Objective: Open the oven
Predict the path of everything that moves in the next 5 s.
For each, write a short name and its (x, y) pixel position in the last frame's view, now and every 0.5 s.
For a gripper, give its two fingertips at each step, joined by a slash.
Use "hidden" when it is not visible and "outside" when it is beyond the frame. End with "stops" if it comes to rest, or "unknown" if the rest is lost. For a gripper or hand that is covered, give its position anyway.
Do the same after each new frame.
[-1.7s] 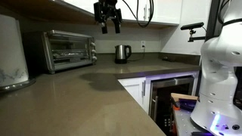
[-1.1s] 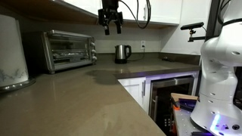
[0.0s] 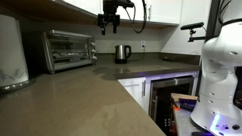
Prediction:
gripper: (114, 33)/(104, 35) (104, 35)/(92, 36) (103, 34)/(92, 36) (102, 29)/(91, 30) (99, 23)/(87, 24) (91, 21)/(84, 22) (85, 27)/(83, 27) (82, 28)/(82, 28) (80, 30)/(79, 30) (79, 32)/(79, 32) (79, 33)/(79, 33)

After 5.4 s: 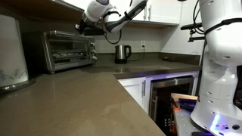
gripper: (81, 33)/(80, 33) (82, 34)/(82, 34) (81, 39)/(81, 39) (82, 42)/(82, 42) (86, 40)/(86, 41) (88, 39)/(87, 39) (90, 38)/(90, 38) (90, 28)/(90, 28) (85, 25)/(85, 25) (79, 29)/(79, 29) (77, 36)/(77, 36)

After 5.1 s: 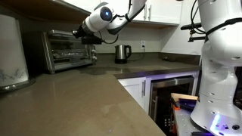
gripper: (76, 37)/(76, 37) (76, 36)/(76, 36) (76, 28)/(76, 28) (74, 25)/(74, 25) (74, 33)/(74, 33) (74, 34)/(74, 34) (75, 35)/(75, 35) (76, 36)/(76, 36) (79, 38)/(79, 38) (82, 37)/(82, 37) (79, 34)/(79, 34)

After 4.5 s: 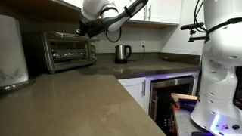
glass toaster oven door: (74, 51) (73, 51) (74, 51) (75, 52) (76, 53) (76, 53) (77, 53) (78, 54) (78, 54) stops
gripper: (82, 36)/(82, 37) (79, 34)/(79, 34) (76, 34)/(76, 34) (75, 38)/(75, 38) (76, 40)/(76, 40) (77, 38)/(77, 38) (78, 38)/(78, 38) (80, 42)/(80, 42) (84, 42)/(84, 42) (85, 43)/(85, 43) (86, 46)/(86, 46)

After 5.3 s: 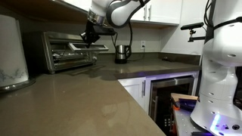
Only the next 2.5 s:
glass toaster oven door: (80, 56) (81, 58) (81, 58) (81, 60) (82, 62) (83, 65)
gripper: (87, 47)/(87, 47) (88, 51)/(88, 51) (89, 53)/(89, 53) (90, 56)/(90, 56) (92, 60)/(91, 60) (91, 65)/(91, 65)

